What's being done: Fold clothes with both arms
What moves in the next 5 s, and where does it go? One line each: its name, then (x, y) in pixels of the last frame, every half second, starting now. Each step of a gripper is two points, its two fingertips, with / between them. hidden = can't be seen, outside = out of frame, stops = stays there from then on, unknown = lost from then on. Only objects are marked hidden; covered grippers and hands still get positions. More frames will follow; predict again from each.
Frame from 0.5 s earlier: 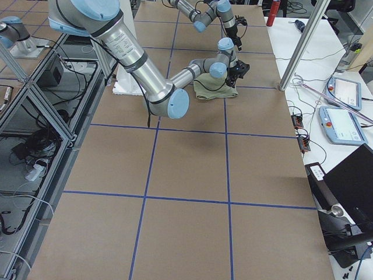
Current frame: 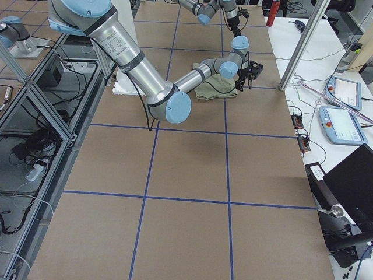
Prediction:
robot's left gripper: (235, 35)/(238, 40) (233, 14)/(233, 20) outside/(228, 3) outside outside outside outside stops
robot's right gripper: (251, 83)/(244, 94) (254, 112)/(253, 126) (238, 152)/(242, 169) (217, 175)/(224, 193) (210, 181)/(217, 201) (205, 187)/(210, 207) (203, 192)/(205, 213) (198, 198)/(198, 220) (205, 183)/(202, 204) (205, 172)/(203, 192) (200, 174)/(200, 194)

